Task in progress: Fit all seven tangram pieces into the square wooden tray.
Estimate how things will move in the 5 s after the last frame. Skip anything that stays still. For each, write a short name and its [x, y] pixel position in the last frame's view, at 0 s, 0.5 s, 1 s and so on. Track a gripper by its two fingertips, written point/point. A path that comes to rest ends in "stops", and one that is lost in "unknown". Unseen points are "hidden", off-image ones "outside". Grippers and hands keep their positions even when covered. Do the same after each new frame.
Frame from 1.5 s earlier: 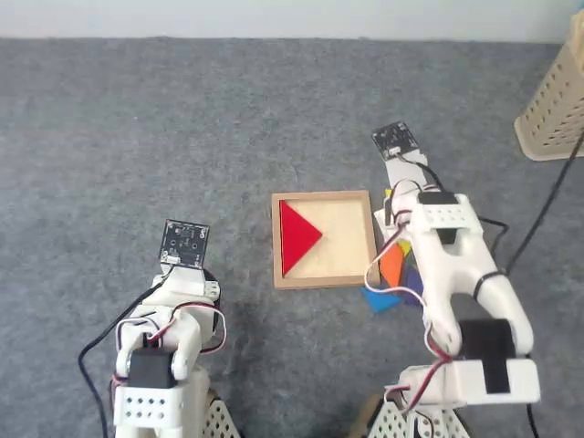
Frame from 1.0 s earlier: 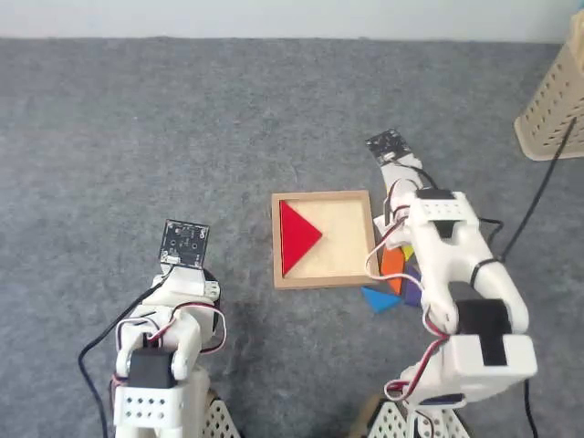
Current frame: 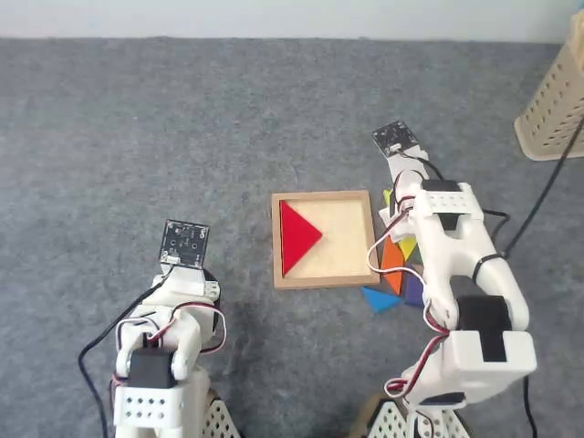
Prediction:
large yellow triangle: [407, 223] [405, 226] [403, 230] [401, 233] [401, 237] [402, 237] [402, 237] [404, 234] [408, 228] [408, 226] [411, 224]
purple triangle: [417, 290] [417, 291] [416, 291] [416, 291] [415, 291] [416, 291] [415, 292] [417, 293] [424, 300] stops
right gripper: [401, 231]/[426, 219] [398, 234]/[424, 220] [396, 236]/[422, 222] [396, 239]/[421, 224] [397, 241]/[423, 227] [395, 245]/[421, 229] [396, 244]/[422, 228] [403, 241]/[428, 226] [408, 236]/[433, 222] [402, 237]/[425, 220] [406, 233]/[428, 215]

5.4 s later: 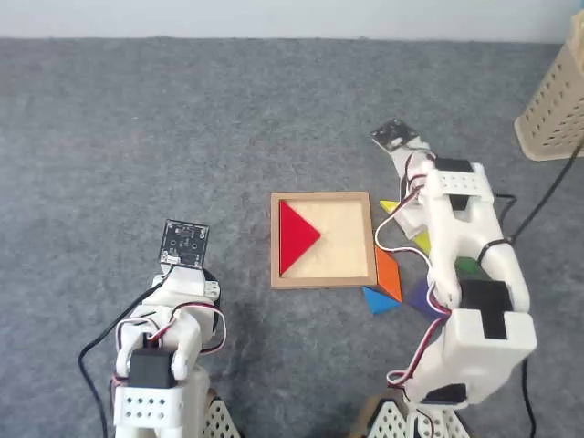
large yellow triangle: [414, 223] [414, 221] [414, 219] [405, 240] [401, 242] [400, 238] [397, 236] [396, 237] [397, 238] [399, 240] [402, 248]
right gripper: [412, 228]/[433, 211] [409, 227]/[429, 210] [407, 226]/[425, 209] [399, 251]/[419, 233] [398, 246]/[422, 228] [398, 232]/[424, 216] [389, 235]/[415, 217] [383, 244]/[409, 225] [386, 244]/[412, 225] [391, 240]/[418, 223] [396, 249]/[422, 232]

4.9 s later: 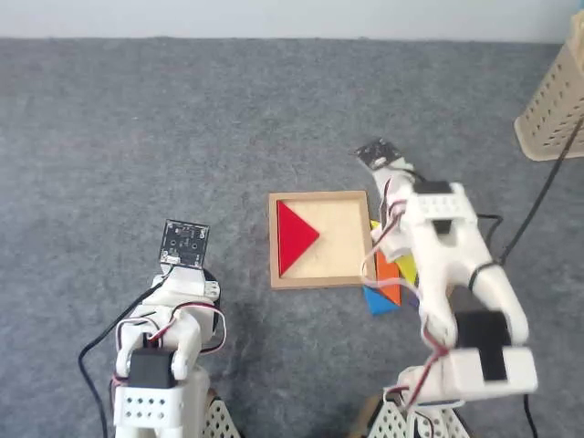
large yellow triangle: [401, 248] [403, 247] [408, 246] [412, 245] [416, 247] [420, 249] [428, 249] [430, 249] [426, 252] [423, 267] [423, 277]
purple triangle: [425, 301] [425, 301] [427, 302] [428, 302] [428, 302] [428, 302] [430, 303] [432, 303] [432, 303] [433, 308] [435, 313]
right gripper: [395, 248]/[422, 231] [398, 254]/[423, 235] [400, 249]/[426, 232] [403, 246]/[430, 230] [406, 248]/[434, 233] [409, 249]/[437, 236] [418, 250]/[445, 238] [421, 251]/[448, 240] [418, 250]/[445, 240] [418, 254]/[446, 245] [422, 262]/[451, 256]

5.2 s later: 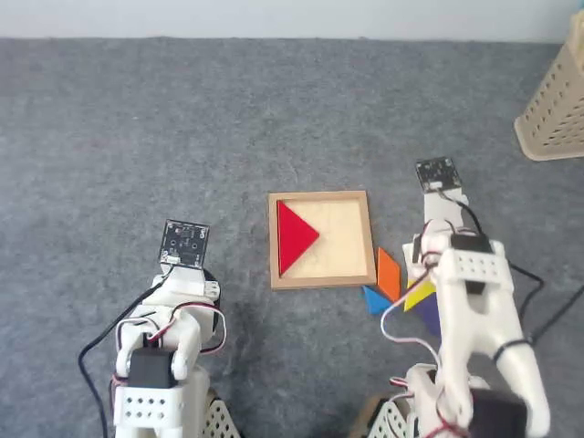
large yellow triangle: [423, 277] [421, 276] [411, 266] [404, 258] [405, 259] [406, 256] [408, 255] [417, 258] [416, 253] [409, 240] [407, 237]
right gripper: [424, 266]/[454, 261] [429, 275]/[458, 270] [420, 263]/[449, 255] [405, 251]/[434, 240] [396, 251]/[424, 237] [398, 248]/[425, 235] [400, 252]/[427, 240] [408, 265]/[435, 253] [409, 264]/[435, 251] [411, 256]/[435, 243] [407, 245]/[428, 227]

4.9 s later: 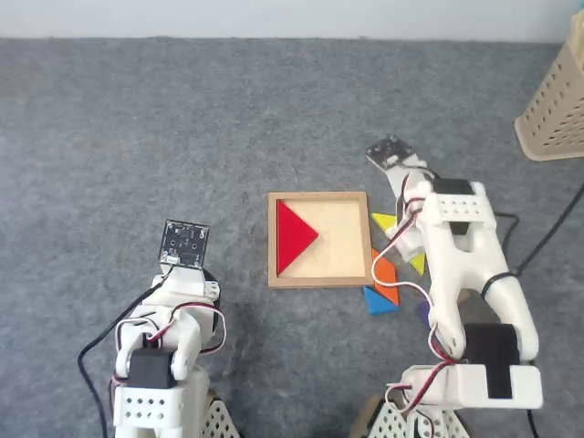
large yellow triangle: [407, 238] [405, 235] [403, 232] [399, 226] [379, 217] [336, 221] [320, 212] [322, 205] [325, 204] [328, 204] [326, 211]
right gripper: [408, 245]/[430, 227] [404, 242]/[422, 226] [400, 238]/[413, 224] [395, 232]/[405, 221] [377, 222]/[387, 213] [334, 226]/[343, 216] [327, 218]/[332, 208] [331, 211]/[333, 200] [334, 210]/[335, 199] [337, 210]/[338, 199] [335, 217]/[339, 200]

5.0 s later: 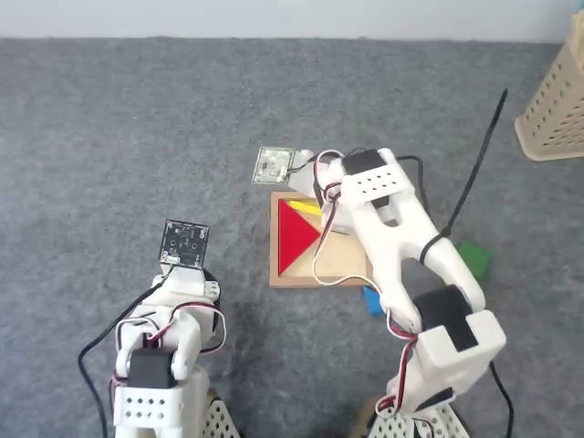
right gripper: [335, 217]/[339, 200] [335, 222]/[339, 197] [327, 216]/[335, 196] [341, 228]/[354, 211] [355, 239]/[374, 226] [367, 248]/[390, 238] [366, 250]/[389, 240] [372, 249]/[395, 239] [384, 254]/[406, 243] [406, 277]/[426, 264] [436, 283]/[458, 273]

